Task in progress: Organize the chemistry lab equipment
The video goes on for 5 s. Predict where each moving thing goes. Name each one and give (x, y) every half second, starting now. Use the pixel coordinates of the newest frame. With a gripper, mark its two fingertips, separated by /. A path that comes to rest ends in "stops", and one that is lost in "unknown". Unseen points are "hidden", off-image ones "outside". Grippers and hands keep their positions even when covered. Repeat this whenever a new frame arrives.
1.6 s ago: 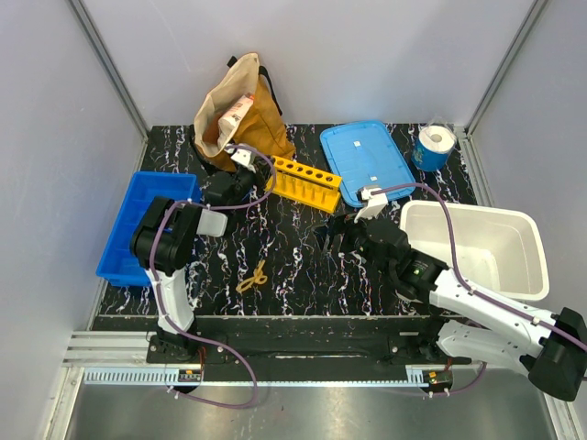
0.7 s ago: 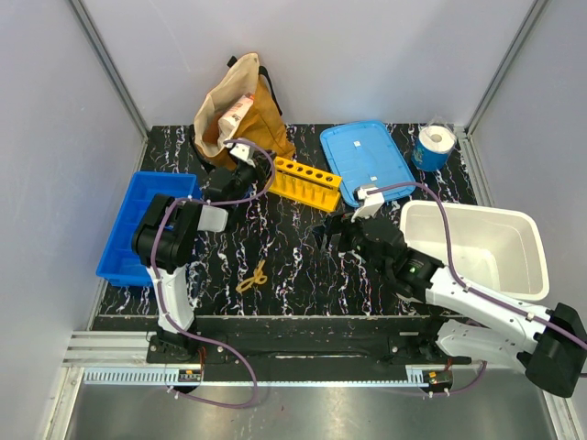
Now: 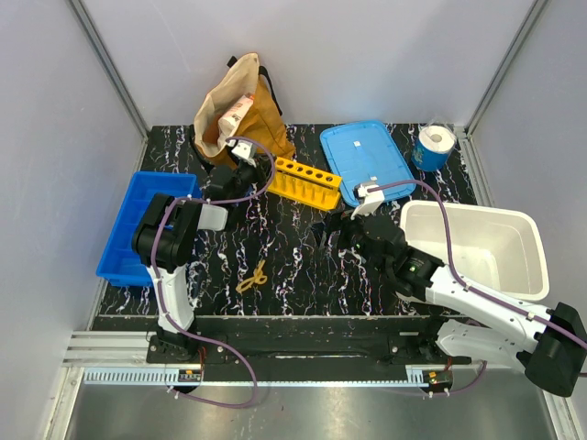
robot's left gripper: (272, 155)/(274, 156) (272, 154)/(275, 155) (272, 157)/(275, 158) (271, 157)/(277, 160) (246, 131)/(273, 145) (222, 174)/(251, 180) (214, 221)/(243, 223) (212, 219)/(240, 220) stops
robot's right gripper: (310, 224)/(339, 217) (311, 223)/(340, 216) (312, 223)/(341, 216) (312, 222)/(341, 215) (313, 220)/(343, 215) (312, 243)/(338, 240) (333, 236)/(350, 235) (335, 231)/(343, 231) (338, 236)/(344, 236) (339, 240)/(343, 241) (334, 242)/(335, 242)

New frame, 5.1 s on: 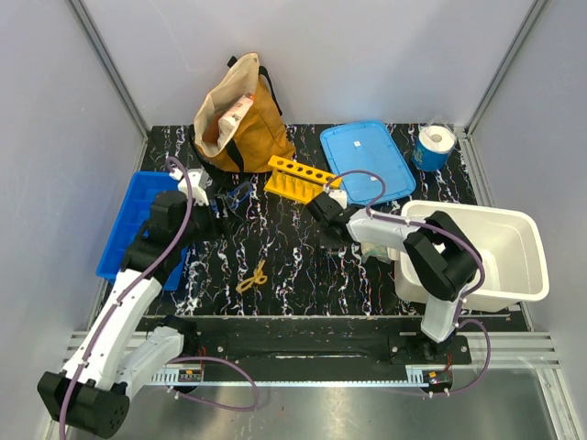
small clear glass piece: (339, 250) (308, 255) (288, 251) (280, 248) (277, 247) (197, 206) (164, 219) (152, 230) (154, 242) (154, 242) hidden
robot's left gripper: (221, 221)/(242, 221) (250, 238)/(263, 234) (268, 238)/(278, 234) (278, 243)/(282, 241) (277, 236)/(279, 236) (194, 191)/(196, 190) (154, 215)/(154, 213) (133, 227)/(134, 223) (135, 234)/(136, 227) (138, 235)/(142, 225) (167, 202)/(179, 195)
robot's right gripper: (329, 245)/(329, 245) (299, 251)/(299, 251) (283, 249)/(283, 249) (277, 250)/(277, 250) (271, 253)/(285, 251) (272, 247)/(294, 243) (278, 252)/(301, 248) (280, 254)/(303, 249) (280, 251)/(304, 246) stops

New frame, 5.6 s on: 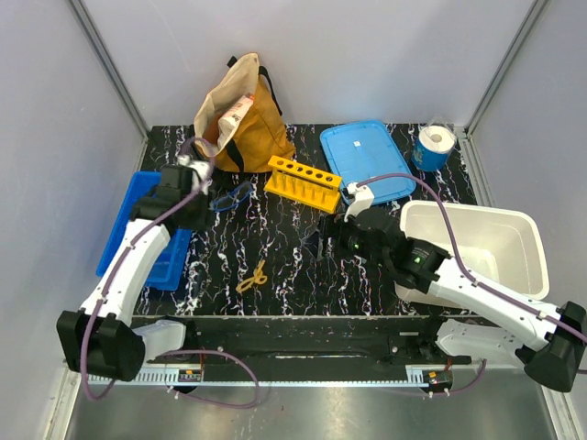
clear glass funnel: (196, 273) (196, 273) (196, 273) (196, 273) (196, 273) (197, 274) (202, 275) (203, 259) (191, 241) (174, 231) (159, 225)
robot's left gripper: (194, 223)/(209, 225) (202, 249)/(216, 255) (196, 261)/(207, 266) (193, 266)/(204, 270) (195, 271)/(203, 275) (200, 277)/(202, 277) (209, 269)/(210, 269) (211, 248)/(212, 248) (189, 218)/(190, 217) (144, 204)/(145, 203) (143, 214)/(144, 213)
robot's right gripper: (304, 242)/(331, 235) (308, 248)/(335, 240) (311, 247)/(338, 238) (314, 246)/(341, 236) (319, 246)/(346, 236) (324, 247)/(352, 237) (324, 247)/(352, 237) (321, 248)/(349, 239) (319, 250)/(347, 241) stops

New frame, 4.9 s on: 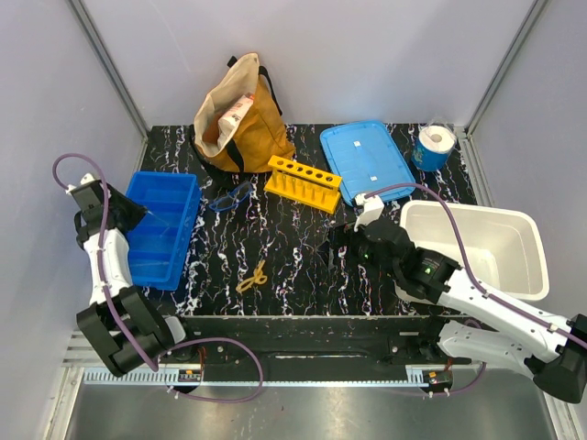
clear glass funnel: (160, 223) (158, 237) (152, 243) hidden hidden hidden hidden hidden hidden hidden hidden
yellow rubber tubing: (252, 278) (252, 278) (252, 278) (252, 278) (252, 278) (252, 278) (254, 274) (265, 253) (349, 192) hidden hidden
robot's left gripper: (145, 212)/(145, 211) (145, 223)/(146, 222) (138, 234)/(143, 225) (129, 218)/(151, 195) (203, 203)/(228, 199) (210, 218)/(234, 215) (210, 220)/(235, 217) (211, 220)/(236, 218) (216, 221)/(240, 220) stops
robot's right gripper: (316, 249)/(345, 240) (312, 246)/(341, 237) (312, 245)/(340, 237) (303, 243)/(332, 237) (270, 252)/(293, 250) (252, 274)/(270, 273) (257, 275)/(260, 274) (271, 247)/(271, 247) (381, 187)/(381, 187) (446, 221)/(446, 221) (455, 245)/(456, 247)

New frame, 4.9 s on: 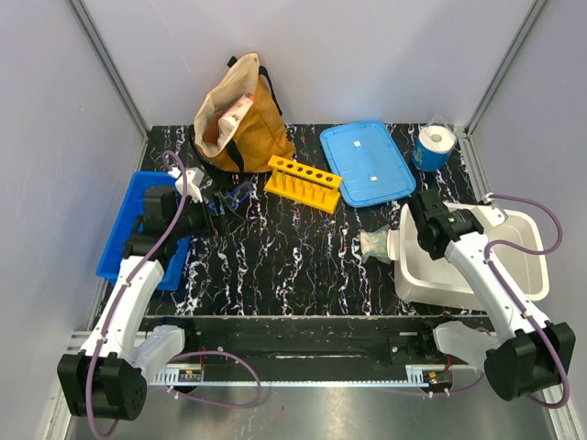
small greenish plastic packet: (375, 245) (375, 245) (375, 245) (375, 245) (375, 245) (375, 245) (375, 244) (362, 235) (364, 216) (416, 215) (432, 239)
robot's right gripper: (455, 245)/(455, 245) (452, 229)/(462, 241) (412, 191)/(432, 198) (347, 211)/(366, 208) (349, 232)/(362, 226) (354, 241)/(367, 235) (361, 243)/(365, 241) (354, 230)/(354, 230) (349, 201)/(349, 201) (426, 183)/(427, 183) (438, 216)/(442, 217)

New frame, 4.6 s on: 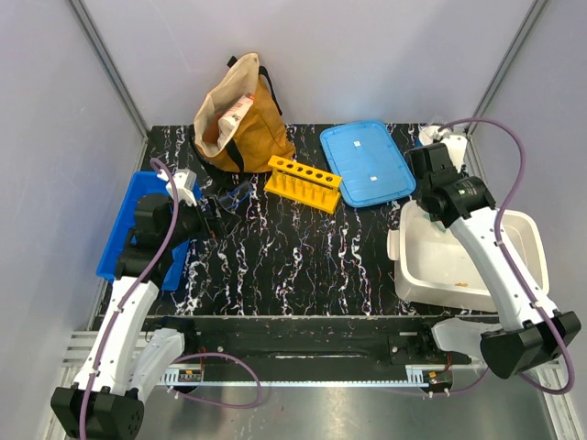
small greenish plastic packet: (435, 216) (431, 247) stops
blue safety glasses: (230, 196) (230, 196) (230, 196) (230, 196) (230, 196) (230, 196) (231, 197) (233, 202) (242, 204) (257, 206) (272, 214)
robot's left gripper: (213, 217)/(240, 218) (213, 218)/(239, 219) (201, 218)/(230, 216) (205, 185)/(227, 186) (221, 185)/(232, 194) (232, 193)/(241, 204) (229, 192)/(238, 203) (234, 205)/(236, 208) (237, 214)/(240, 216) (266, 211)/(268, 214) (275, 222)/(276, 223)
robot's right gripper: (435, 197)/(436, 198) (437, 215)/(443, 217) (422, 211)/(435, 213) (392, 197)/(413, 199) (387, 190)/(410, 191) (386, 190)/(410, 191) (385, 189)/(410, 190) (383, 190)/(408, 191) (375, 199)/(398, 200) (326, 213)/(339, 209) (282, 227)/(296, 219)

